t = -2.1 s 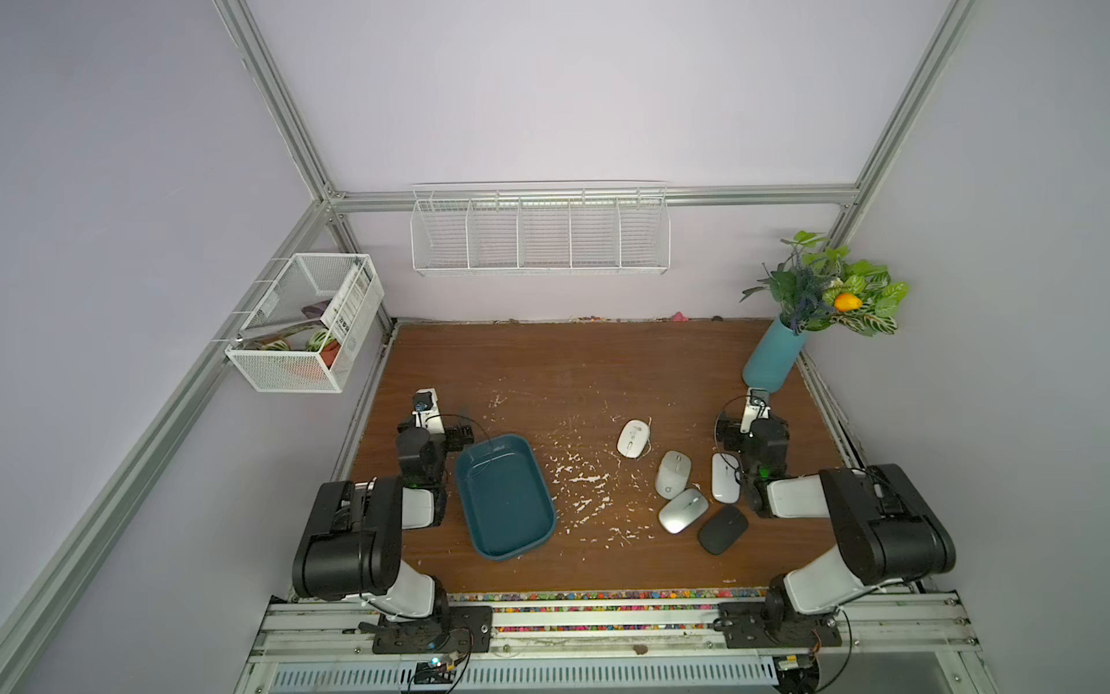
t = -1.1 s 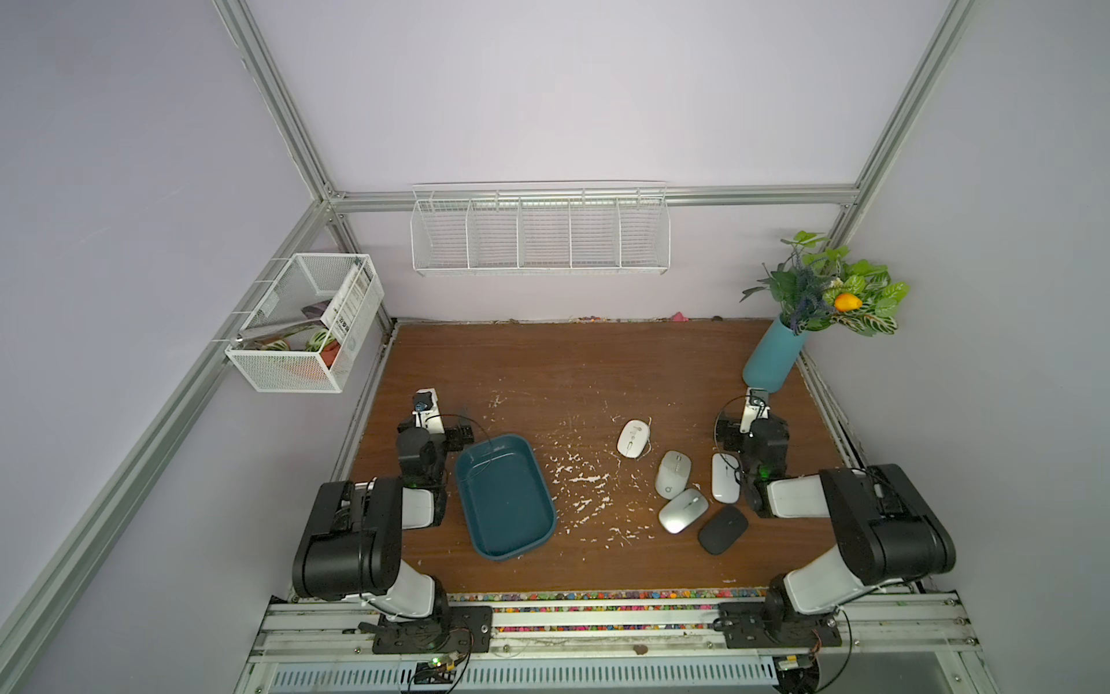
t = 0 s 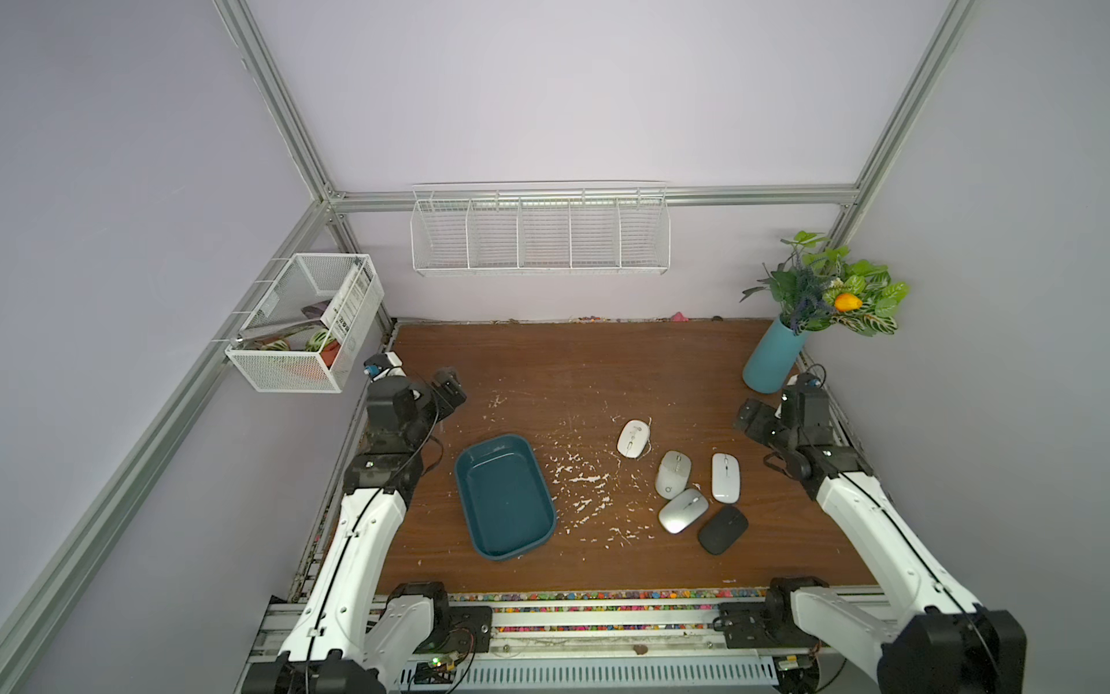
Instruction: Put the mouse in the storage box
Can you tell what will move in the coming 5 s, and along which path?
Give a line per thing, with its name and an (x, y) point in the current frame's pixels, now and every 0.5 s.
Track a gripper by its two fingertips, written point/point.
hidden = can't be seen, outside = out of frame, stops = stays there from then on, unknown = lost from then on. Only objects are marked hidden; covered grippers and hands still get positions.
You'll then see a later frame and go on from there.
slim white mouse: (725, 477) (725, 477) (726, 479) (728, 477) (717, 461) (656, 431) (594, 455) (570, 460) (553, 463) (504, 466) (507, 453)
robot's left gripper: (418, 396)/(455, 371) (439, 435)/(477, 419) (436, 437)/(475, 422) (435, 437)/(475, 422) (446, 436)/(482, 422) (507, 418)/(530, 409) (551, 434)/(571, 435) (567, 456)/(582, 456) (571, 458)/(578, 457) (492, 447)/(501, 441) (507, 456)/(514, 450)
robot's right gripper: (746, 406)/(785, 428) (717, 463)/(758, 481) (709, 479)/(744, 492) (712, 479)/(737, 489) (708, 462)/(733, 471) (644, 445)/(667, 437) (585, 478)/(601, 454) (566, 479)/(581, 453) (566, 483)/(584, 451) (633, 441)/(667, 425) (642, 440)/(677, 429)

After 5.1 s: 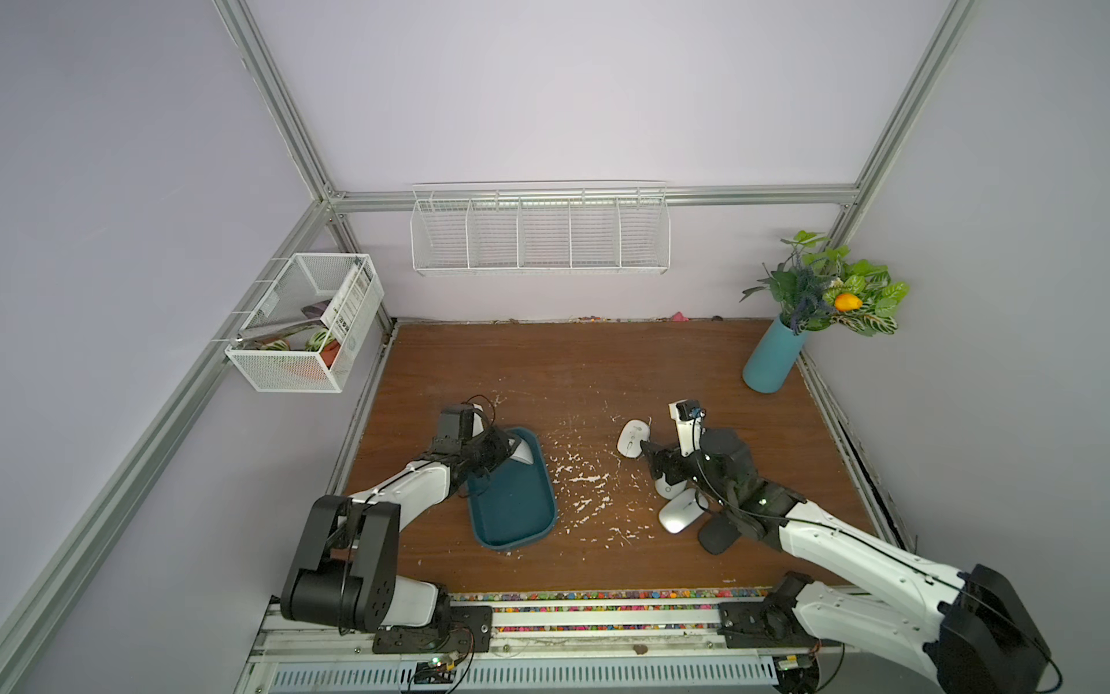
rounded white mouse: (633, 437) (633, 437) (633, 437) (633, 437) (634, 436) (631, 425) (602, 447) (569, 478) (556, 473) (525, 474) (510, 478)
robot's left gripper: (512, 448)/(519, 441) (510, 442)/(525, 430) (476, 449)/(507, 429) (462, 441)/(497, 424) (459, 443)/(495, 427) (475, 443)/(508, 429) (527, 442)/(547, 435) (553, 469)/(573, 465) (563, 473)/(572, 471) (503, 464)/(514, 457) (518, 474)/(529, 467)
robot's right gripper: (643, 440)/(678, 430) (654, 437)/(692, 434) (648, 435)/(687, 444) (613, 430)/(652, 441) (618, 436)/(646, 444) (621, 434)/(644, 437) (586, 478)/(602, 455) (561, 493)/(570, 464) (556, 495)/(568, 457) (611, 444)/(643, 424) (623, 448)/(657, 434)

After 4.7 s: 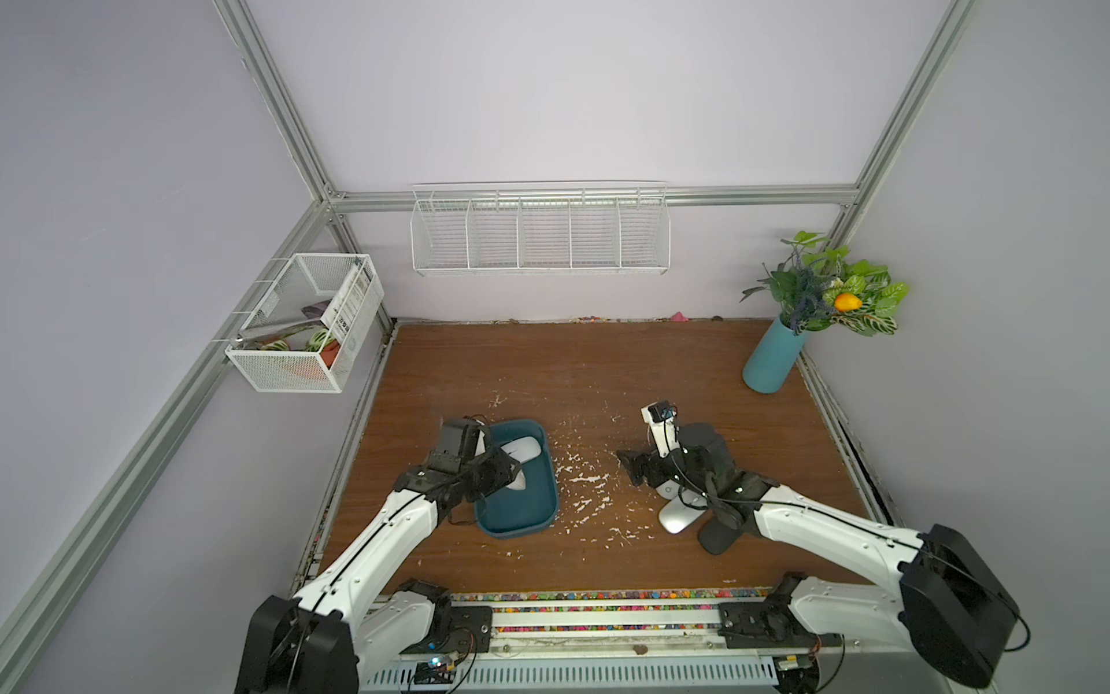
light grey mouse: (673, 474) (673, 474) (673, 474) (673, 474) (673, 474) (673, 474) (671, 474) (668, 474) (666, 474) (661, 470) (640, 458)
robot's left gripper: (507, 473)/(519, 466) (522, 473)/(532, 466) (501, 484)/(528, 467) (479, 477)/(511, 458) (472, 454)/(507, 438) (468, 452)/(505, 438) (468, 452)/(504, 437) (467, 451)/(503, 437) (467, 451)/(503, 437) (472, 451)/(508, 437) (531, 454)/(556, 445)
robot's right gripper: (619, 449)/(653, 433) (624, 447)/(657, 434) (632, 440)/(668, 432) (659, 447)/(701, 453) (656, 467)/(698, 478) (653, 472)/(691, 485) (649, 472)/(687, 484) (648, 473)/(681, 483) (649, 470)/(679, 480) (649, 467)/(676, 474) (625, 475)/(647, 459)

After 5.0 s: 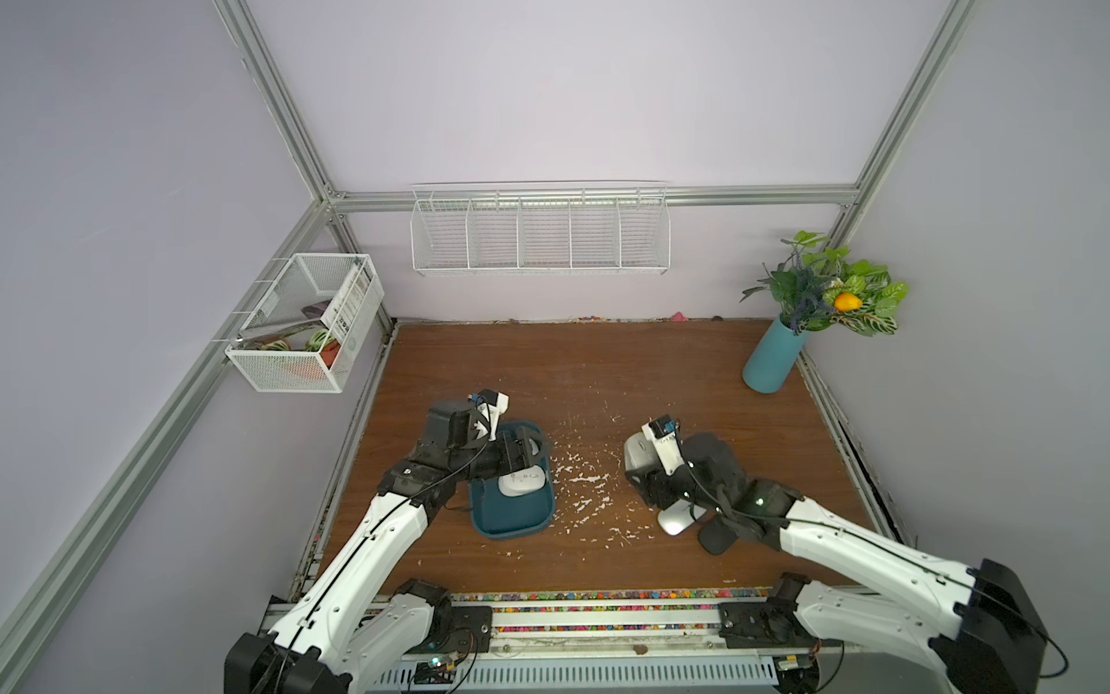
light grey mouse: (642, 456) (619, 479) (592, 495) (552, 479) (525, 481) (519, 508) stops
robot's left gripper: (527, 453)/(553, 444) (571, 475)/(594, 472) (597, 497)/(617, 496) (602, 497)/(615, 496) (519, 478)/(533, 470) (527, 506)/(540, 497) (502, 502)/(534, 483) (476, 481)/(510, 460) (488, 472)/(522, 454) stops
robot's right gripper: (627, 471)/(650, 457) (599, 505)/(613, 476) (592, 514)/(605, 483) (589, 512)/(610, 469) (611, 485)/(643, 454) (619, 474)/(652, 448) (621, 472)/(655, 447) (680, 444)/(722, 456) (669, 485)/(712, 503) (653, 499)/(690, 520) (650, 499)/(673, 512)

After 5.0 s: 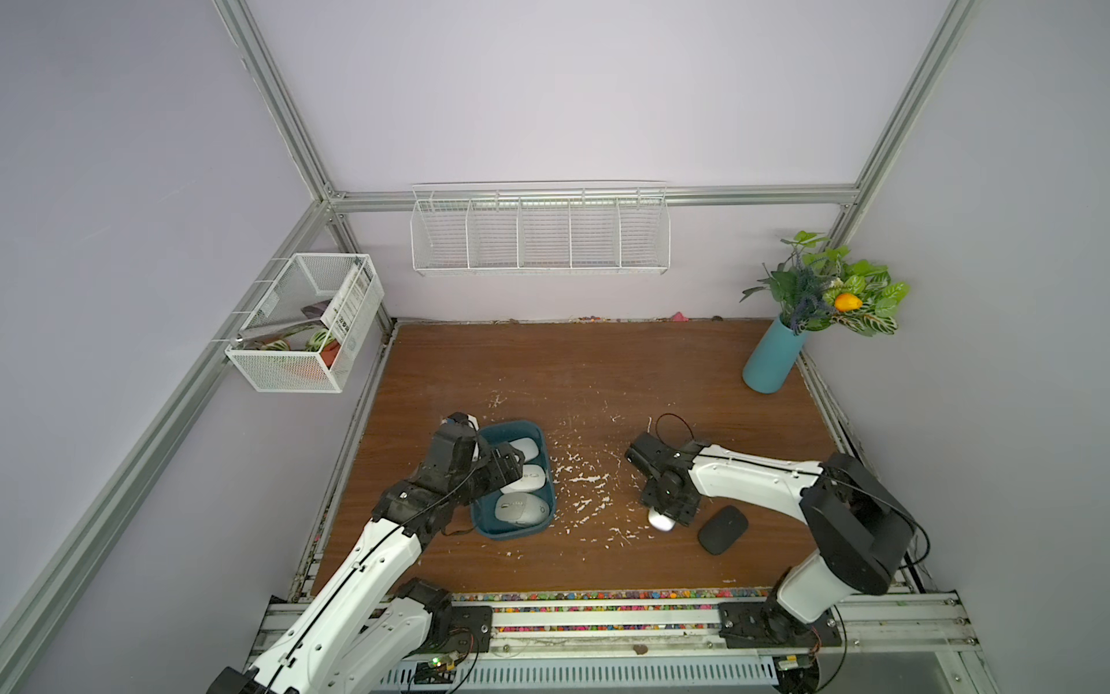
silver mouse: (668, 508) (662, 478) (639, 468) (614, 496) (584, 489) (554, 471) (523, 453) (513, 454) stops
robot's left gripper: (489, 473)/(523, 456) (506, 472)/(536, 457) (546, 459)/(569, 449) (575, 484)/(598, 478) (598, 506)/(619, 503) (608, 502)/(615, 501) (538, 450)/(545, 447) (512, 451)/(520, 445) (510, 456)/(529, 440) (472, 442)/(504, 422) (478, 450)/(512, 435)
robot's right gripper: (650, 499)/(673, 512) (645, 478)/(670, 485) (629, 473)/(650, 462) (601, 512)/(613, 486) (597, 517)/(607, 489) (597, 519)/(607, 491) (598, 517)/(617, 477) (602, 507)/(625, 471) (603, 502)/(628, 466) (658, 442)/(698, 439) (710, 479)/(754, 501)

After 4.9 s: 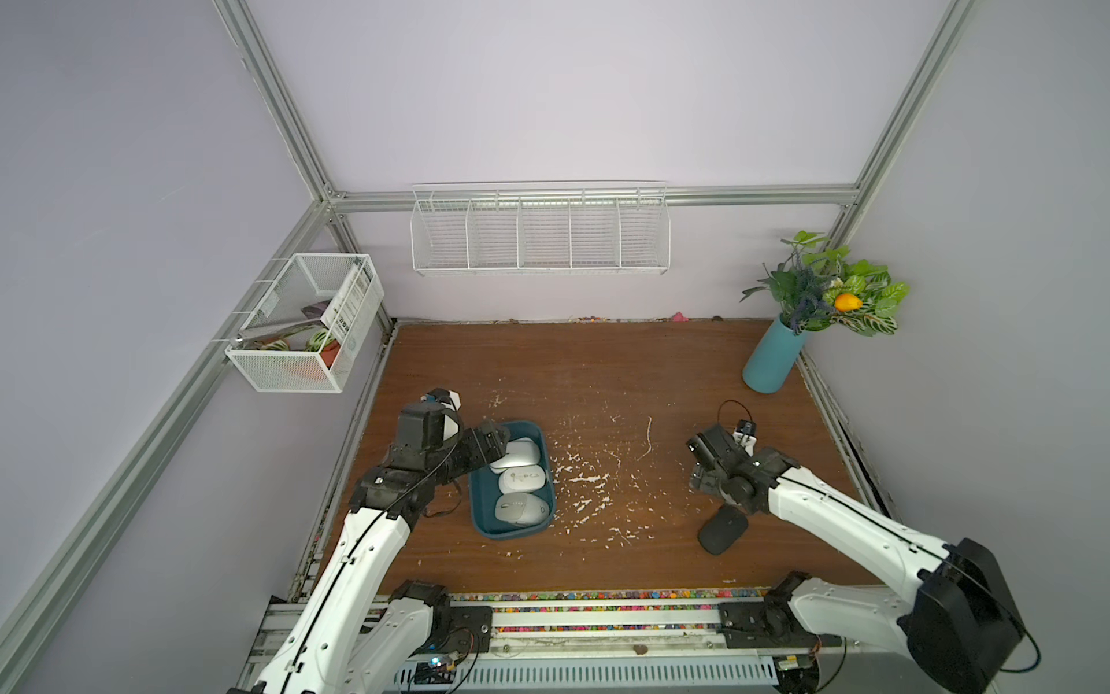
black mouse: (721, 529) (721, 529) (718, 531) (685, 505) (648, 474) (601, 495) (588, 503) (584, 503) (563, 486) (526, 475) (517, 479)
robot's left gripper: (474, 449)/(508, 433) (490, 452)/(522, 438) (490, 451)/(523, 437) (496, 450)/(527, 437) (523, 453)/(545, 443) (549, 466)/(566, 462) (573, 490)/(592, 488) (590, 501)/(600, 500) (584, 492)/(593, 491) (515, 468)/(525, 463) (515, 478)/(530, 469)
robot's right gripper: (704, 470)/(748, 489) (713, 507)/(756, 534) (699, 516)/(730, 540) (694, 514)/(718, 529) (645, 467)/(667, 461) (587, 515)/(598, 486) (579, 516)/(589, 486) (577, 515)/(586, 485) (578, 517)/(593, 476) (607, 507)/(633, 471) (606, 501)/(634, 467)

